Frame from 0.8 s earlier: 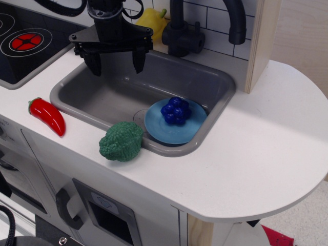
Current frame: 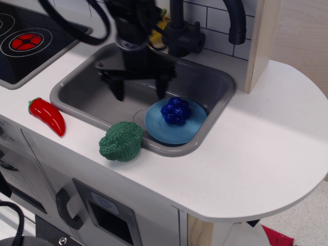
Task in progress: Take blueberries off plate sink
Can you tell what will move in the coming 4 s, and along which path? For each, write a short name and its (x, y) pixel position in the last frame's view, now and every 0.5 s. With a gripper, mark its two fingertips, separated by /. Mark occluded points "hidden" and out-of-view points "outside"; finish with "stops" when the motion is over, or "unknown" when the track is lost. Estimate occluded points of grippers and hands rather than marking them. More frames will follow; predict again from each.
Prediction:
dark blue toy blueberries: (176, 111) (176, 111) (175, 110) (180, 110) (177, 98) (150, 91) (120, 97) (117, 111) (118, 114)
black two-finger gripper: (120, 100)/(161, 98) (140, 106)/(180, 103) (154, 110)/(191, 107) (168, 110)/(193, 108) (167, 98)/(190, 95) (139, 92)/(162, 89) (107, 97)/(132, 95) (94, 101)/(128, 99) (94, 79)/(134, 76)

